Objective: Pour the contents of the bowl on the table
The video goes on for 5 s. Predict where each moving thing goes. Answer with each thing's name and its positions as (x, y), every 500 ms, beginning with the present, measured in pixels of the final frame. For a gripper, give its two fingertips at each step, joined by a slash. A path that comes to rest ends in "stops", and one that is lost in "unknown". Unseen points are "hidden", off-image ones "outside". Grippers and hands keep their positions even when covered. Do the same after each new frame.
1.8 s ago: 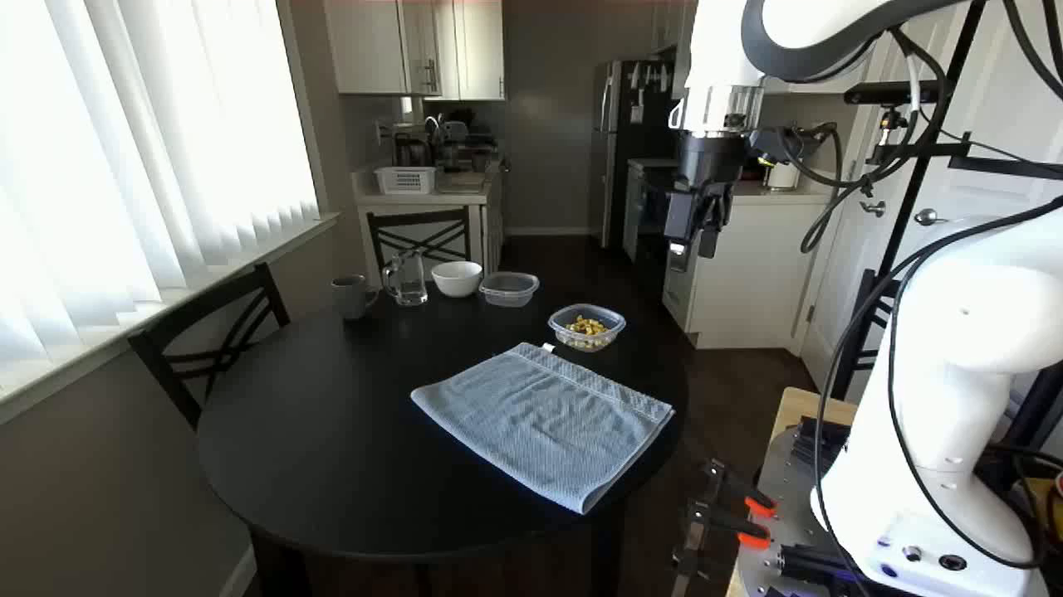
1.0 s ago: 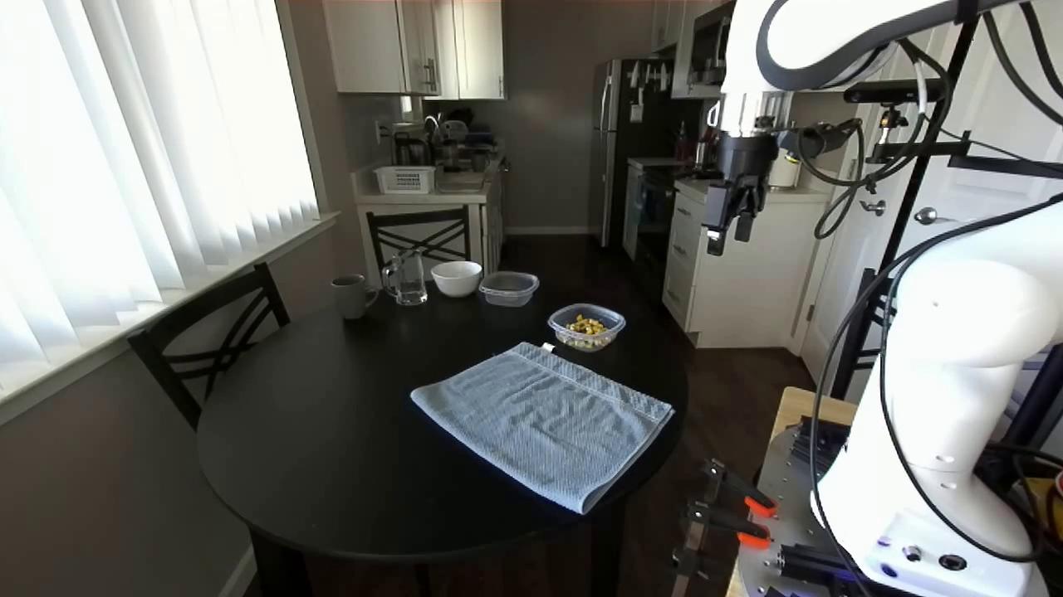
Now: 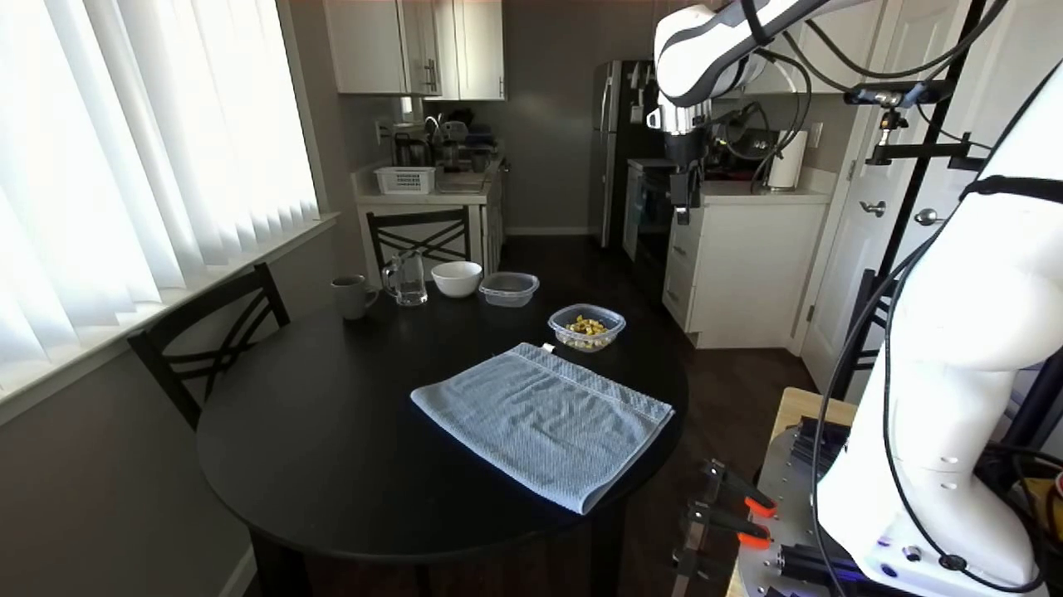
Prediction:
gripper: (695, 208)/(685, 224) (677, 229)/(666, 243) (642, 218)/(630, 234) (640, 217)/(628, 232) (582, 234)/(561, 239) (567, 275)/(542, 273) (556, 292)/(531, 291) (539, 301)/(512, 301) (539, 340)/(511, 344) (542, 341)/(512, 350) (557, 335)/(522, 347)

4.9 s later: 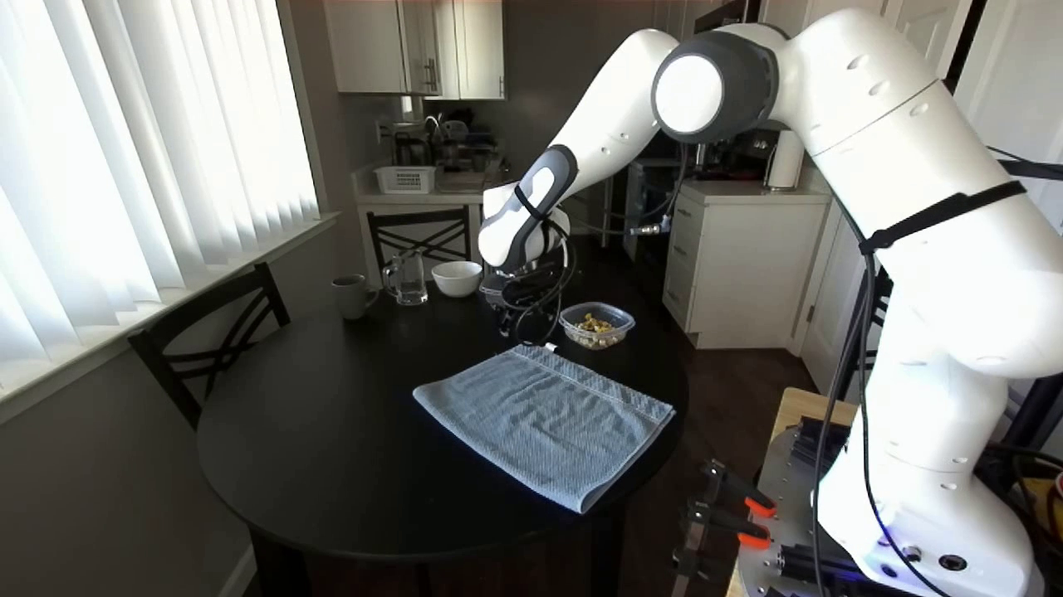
gripper: (546, 330)/(512, 343) (595, 346)/(559, 357) (628, 303)/(594, 315) (606, 278)/(579, 291) (573, 303)/(548, 313) (579, 328)/(554, 338) (577, 329)/(552, 339) (564, 341)/(551, 347) (554, 347)/(553, 347) (557, 346)/(546, 350) (572, 336)/(549, 345)

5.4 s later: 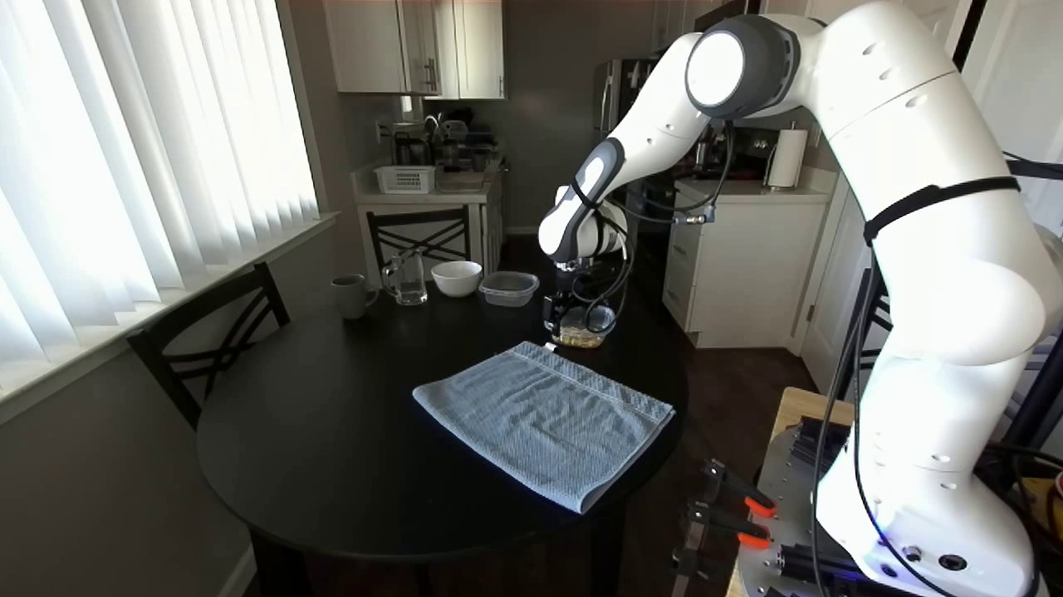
clear plastic bowl: (583, 327) (580, 327) (582, 327) (583, 327) (583, 329) (575, 334) (562, 342) (527, 346) (494, 327) (464, 299) (433, 270)
gold wrapped candies: (580, 335) (578, 336) (578, 337) (580, 337) (579, 339) (572, 343) (560, 350) (526, 353) (496, 335) (469, 309) (441, 282)
gripper: (584, 326)/(557, 336) (585, 318)/(559, 329) (577, 322)/(553, 334) (568, 329)/(556, 338) (561, 334)/(558, 336) (552, 330)/(550, 331) (545, 330)/(542, 332) (502, 334)/(500, 336) (474, 337)/(471, 337) (446, 310)/(443, 310) (415, 257)/(412, 257)

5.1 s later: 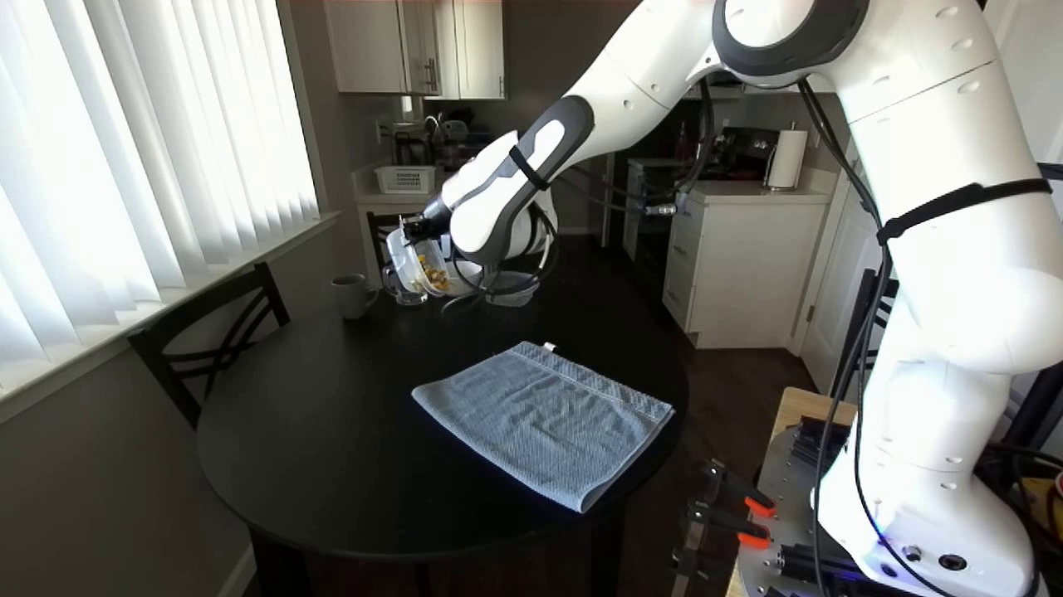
clear plastic bowl: (425, 262) (403, 251) (381, 238) (371, 216) (379, 233) (396, 240) (418, 256) (443, 286) (467, 316) (477, 328) (477, 328)
gold wrapped candies: (433, 275) (413, 274) (396, 276) (427, 334) (436, 349) (437, 350) stops
gripper: (406, 243)/(403, 243) (389, 226)/(386, 225) (374, 207)/(371, 205) (371, 181)/(369, 178) (387, 209)/(385, 207) (402, 209)/(401, 207) (410, 215)/(404, 206) stops

